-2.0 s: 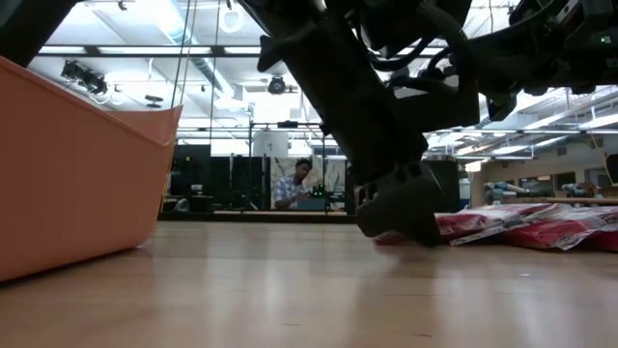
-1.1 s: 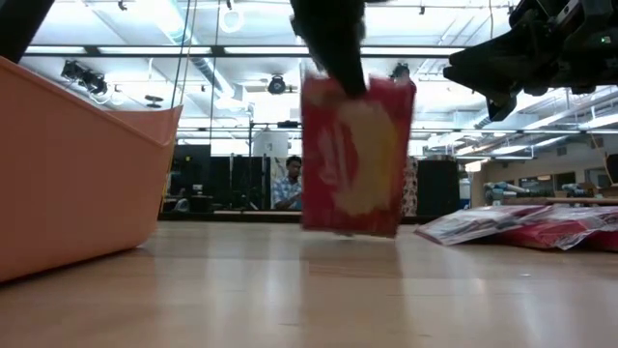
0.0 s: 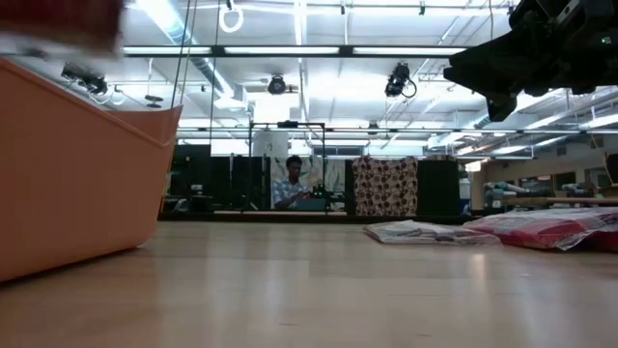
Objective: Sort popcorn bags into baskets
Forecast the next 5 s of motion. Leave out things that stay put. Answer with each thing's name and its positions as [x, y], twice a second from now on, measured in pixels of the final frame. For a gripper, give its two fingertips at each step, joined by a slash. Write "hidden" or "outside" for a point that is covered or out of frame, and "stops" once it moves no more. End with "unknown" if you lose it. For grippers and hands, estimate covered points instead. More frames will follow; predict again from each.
red popcorn bag: [43, 0] [0, 19] [0, 23] [27, 26] hidden hidden hidden hidden hidden hidden hidden
robot's left gripper: outside outside outside outside [58, 67]/[45, 54] [184, 57]/[167, 32] [277, 149]/[278, 142] [352, 174]/[358, 176] [404, 192]/[411, 199] [352, 136]/[352, 143] [314, 90]/[311, 95]
robot's right gripper: [448, 62]/[443, 73] [448, 60]/[443, 72] [448, 60]/[443, 72] [448, 59]/[442, 70] [448, 59]/[442, 70] [447, 59]/[442, 71] [447, 59]/[442, 71] [446, 62]/[441, 73] [448, 63]/[443, 74] [448, 95]/[448, 100] [531, 152]/[516, 148]

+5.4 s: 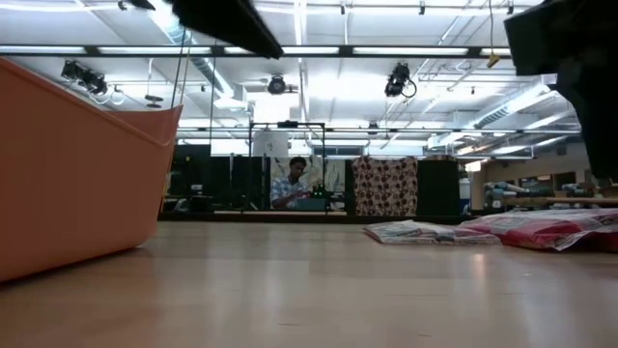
red popcorn bag: [543, 228] [543, 228] [543, 228] [533, 227] [533, 192] [502, 121] [357, 41] hidden hidden hidden [63, 31]
red popcorn bag: [432, 233] [432, 233] [432, 233] [430, 233] [427, 233] [405, 233] [391, 233] stops
robot's left gripper: [285, 53]/[281, 53] [260, 50]/[257, 49] [258, 53]/[254, 50] [258, 53]/[255, 50] [268, 69]/[263, 66] [260, 4]/outside outside outside outside outside outside
robot's right gripper: outside/[609, 179] outside/[577, 191] [616, 256]/[567, 217] [581, 244]/[561, 226] [562, 181]/[560, 179] [506, 55]/[506, 55] outside outside outside outside [91, 9]/[91, 13]

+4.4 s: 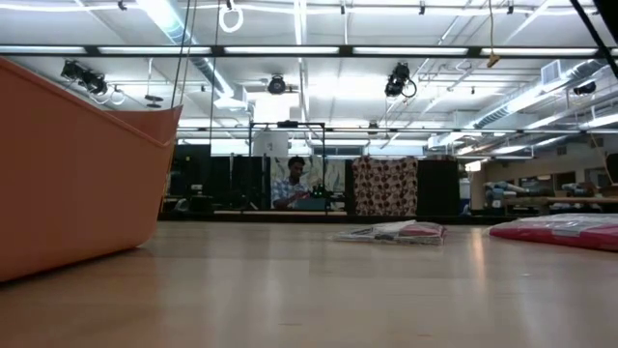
red popcorn bag: [570, 232] [570, 232] [570, 232] [570, 232] [570, 232] [570, 232] [570, 232] [458, 230] [256, 229] [212, 229] [212, 229]
red popcorn bag: [391, 233] [391, 233] [391, 233] [391, 233] [391, 233] [391, 233] [391, 233] [356, 231] [260, 226] [238, 225] [238, 225]
red popcorn bag: hidden hidden hidden hidden hidden hidden hidden [546, 237] [481, 236] [465, 236] [465, 236]
robot's left gripper: outside outside outside outside outside outside outside [224, 70]/[220, 64] [258, 98]/[254, 94] [271, 119]/[271, 114] [262, 188]/[265, 191]
robot's right gripper: outside outside [91, 27]/[99, 40] [249, 93]/[246, 100] [427, 147]/[417, 143] [548, 167]/[537, 161] outside [589, 245]/[577, 238] [432, 169]/[426, 171] [459, 202]/[450, 197] [473, 162]/[464, 157]

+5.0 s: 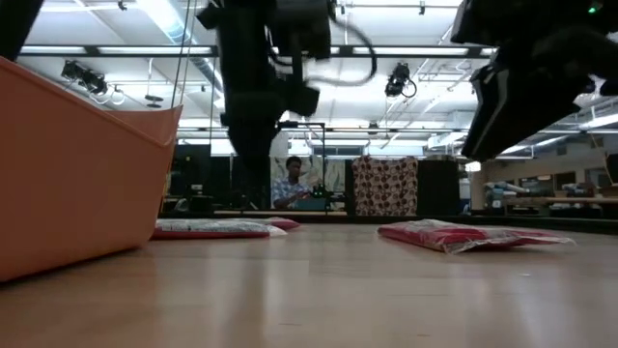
red popcorn bag: [212, 229] [210, 228] [212, 225] [247, 174] [204, 28] [70, 1] [12, 8] [15, 6] [39, 24] [43, 47] [36, 60]
robot's left gripper: [262, 188]/[265, 191] [245, 232]/[246, 238] [262, 226]/[262, 226] [295, 137]/[295, 137] outside outside outside outside outside [55, 30]/[51, 29] [67, 19]/[63, 20]
robot's right gripper: [473, 162]/[464, 157] [472, 150]/[461, 145] [469, 148]/[459, 144] [469, 148]/[459, 144] [466, 145]/[456, 142] [461, 141]/[452, 139] [450, 139]/[443, 138] [442, 133]/[435, 133] [439, 131]/[432, 131] stops

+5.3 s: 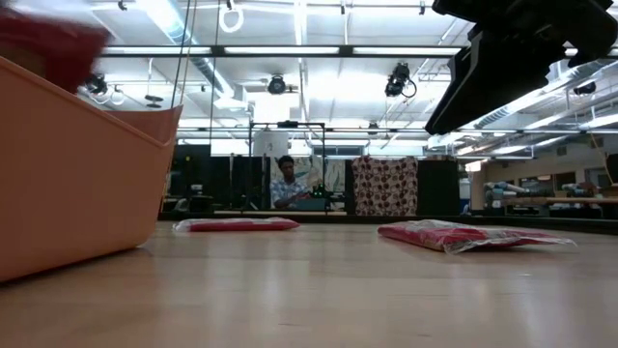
red popcorn bag: [24, 60] [0, 58] [0, 58] [0, 58] [0, 58] [0, 58] [0, 58] [0, 58] [0, 58] hidden hidden
red popcorn bag: [238, 225] [238, 225] [238, 225] [238, 225] [238, 225] [239, 224] [245, 192] [260, 114] [275, 37] [92, 10] hidden
robot's left gripper: outside outside [162, 31]/outside [235, 135]/[238, 133] [252, 187]/[259, 187] [244, 226]/[253, 228] [248, 229]/[249, 229] [256, 181]/[256, 181] [277, 32]/[276, 32] outside outside
robot's right gripper: [436, 132]/[429, 132] [434, 136]/[427, 137] [427, 139]/[421, 140] [425, 138]/[419, 139] [424, 136]/[416, 137] [422, 132]/[415, 134] [422, 131]/[414, 133] [422, 132]/[415, 134] [422, 132]/[415, 134] [421, 131]/[414, 133] [417, 127]/[410, 130]

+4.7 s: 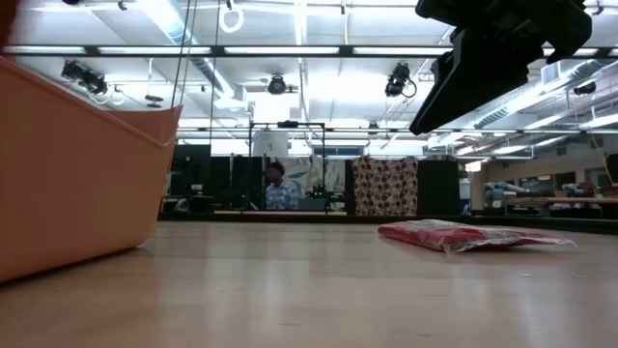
red popcorn bag: [0, 0] hidden [0, 72] hidden hidden hidden hidden hidden hidden hidden hidden
red popcorn bag: [465, 236] [465, 236] [465, 236] [465, 236] [459, 235] [410, 239] [398, 240] [398, 240] [391, 239] [398, 236] [328, 159]
robot's left gripper: outside outside outside [72, 0]/outside [122, 26]/[80, 18] [209, 11]/[185, 3] [252, 64]/[241, 57] [243, 57]/[230, 49] [241, 57]/[227, 48] [247, 55]/[234, 46] [277, 84]/[252, 74]
robot's right gripper: [420, 130]/[413, 132] [420, 129]/[412, 132] [422, 131]/[414, 134] [439, 176]/[438, 175] [456, 226]/[462, 223] [384, 207]/[380, 203] [440, 185]/[413, 175] [464, 216]/[434, 201] [482, 251]/[456, 234] [459, 236]/[458, 235] [380, 104]/[380, 104]

